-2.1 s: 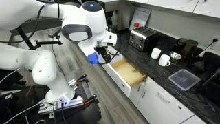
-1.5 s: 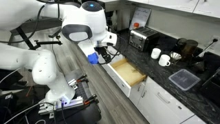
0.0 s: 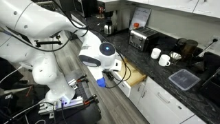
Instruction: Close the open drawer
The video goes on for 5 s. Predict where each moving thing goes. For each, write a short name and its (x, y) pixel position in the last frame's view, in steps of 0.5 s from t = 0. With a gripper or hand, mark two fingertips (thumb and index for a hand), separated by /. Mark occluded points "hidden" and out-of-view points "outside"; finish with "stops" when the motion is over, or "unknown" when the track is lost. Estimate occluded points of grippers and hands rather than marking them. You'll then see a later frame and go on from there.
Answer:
white-fronted wooden drawer: (127, 74) (127, 74) (127, 74) (127, 74) (127, 74) (127, 74) (127, 74) (127, 74) (128, 74) (131, 72) (132, 71)
gripper: (110, 79)/(103, 70) (107, 80)/(101, 72) (105, 81)/(99, 74) (107, 82)/(101, 77) (108, 80)/(103, 75) (112, 78)/(108, 73) (113, 81)/(110, 75) (114, 79)/(112, 74) (115, 78)/(113, 73) (119, 77)/(117, 71) (121, 75)/(119, 70)

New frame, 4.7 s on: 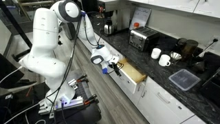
white-fronted wooden drawer: (132, 71) (132, 71) (133, 71) (134, 70) (136, 68) (138, 67) (139, 66) stops
human hand on the left: outside outside outside outside outside outside (35, 0)/(36, 2) (32, 3)/(34, 4) (37, 6)/(39, 8) outside outside
human hand on the right: outside outside outside outside outside outside outside (39, 3)/(38, 4) (45, 6)/(44, 8) outside outside
gripper: (121, 75)/(118, 70) (121, 75)/(119, 70) (121, 79)/(119, 73) (125, 80)/(122, 75) (129, 78)/(125, 74) (130, 77)/(127, 73) (132, 76)/(128, 72) (133, 76)/(130, 71) (133, 76)/(130, 72) (131, 73)/(127, 68) (121, 70)/(117, 64)

